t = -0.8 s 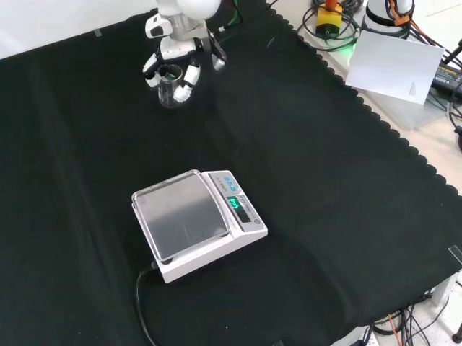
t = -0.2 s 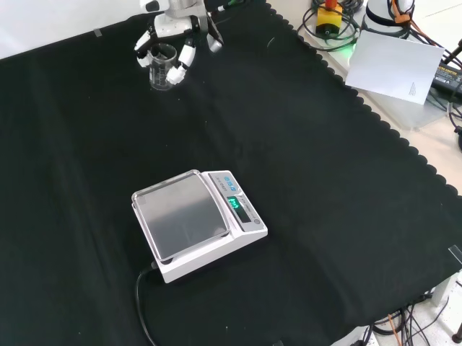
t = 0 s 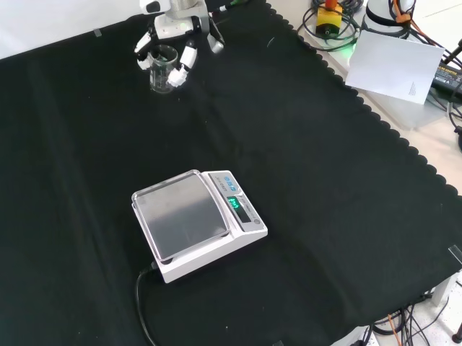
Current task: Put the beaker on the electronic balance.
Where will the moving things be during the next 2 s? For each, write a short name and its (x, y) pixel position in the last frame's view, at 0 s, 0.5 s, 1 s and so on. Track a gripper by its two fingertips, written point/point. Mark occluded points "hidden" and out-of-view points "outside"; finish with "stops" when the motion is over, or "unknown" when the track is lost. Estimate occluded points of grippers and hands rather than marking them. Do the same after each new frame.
clear glass beaker: (163, 69) (163, 90) (156, 120) (160, 180) (166, 198)
robot gripper: (146, 65)/(175, 80) (144, 88)/(179, 102) (134, 120)/(175, 132) (140, 183)/(181, 189) (144, 203)/(188, 206)

